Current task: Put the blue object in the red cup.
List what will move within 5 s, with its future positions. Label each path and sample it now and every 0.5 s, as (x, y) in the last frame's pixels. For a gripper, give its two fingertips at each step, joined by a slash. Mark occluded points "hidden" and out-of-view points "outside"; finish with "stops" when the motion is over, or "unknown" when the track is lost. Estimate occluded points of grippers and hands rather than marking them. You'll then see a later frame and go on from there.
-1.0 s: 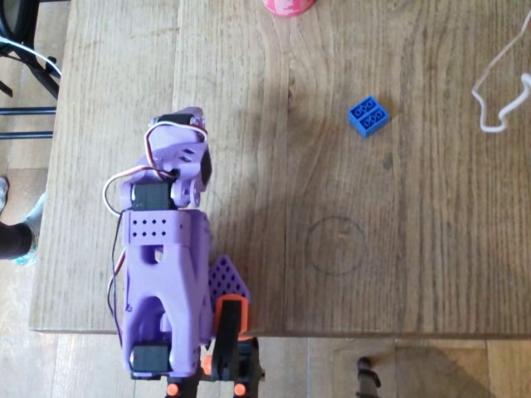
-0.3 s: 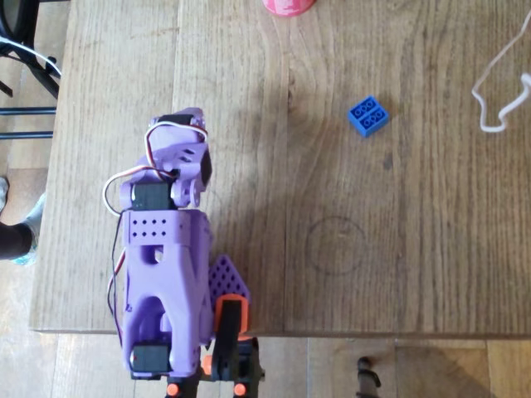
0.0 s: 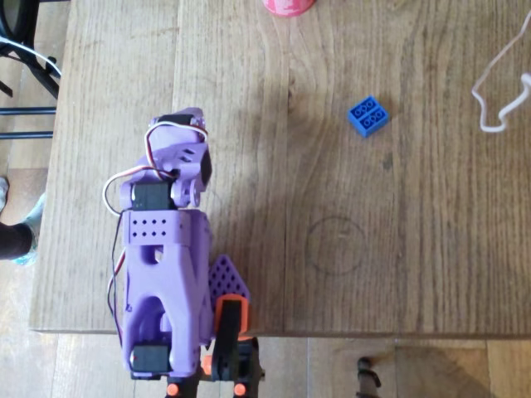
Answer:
purple gripper: (197, 118)/(197, 109) (228, 121)/(226, 112) (269, 94)/(269, 85) (309, 75)/(310, 67) (337, 81)/(342, 68) (348, 95)/(360, 73) (350, 104)/(372, 72) (350, 117)/(382, 79) (348, 132)/(391, 90) outside outside

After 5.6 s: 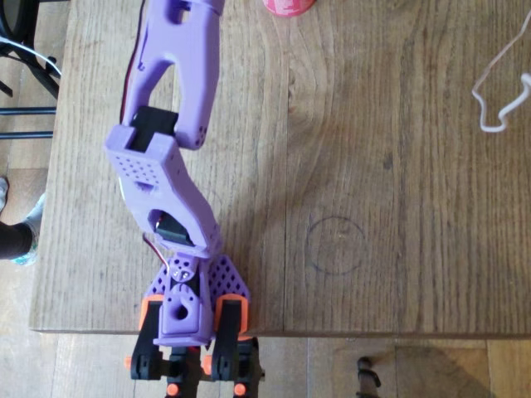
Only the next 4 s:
purple gripper: outside outside outside outside outside (252, 2)/(248, 0) (185, 23)/(178, 17) (194, 77)/(188, 70) (209, 112)/(206, 104)

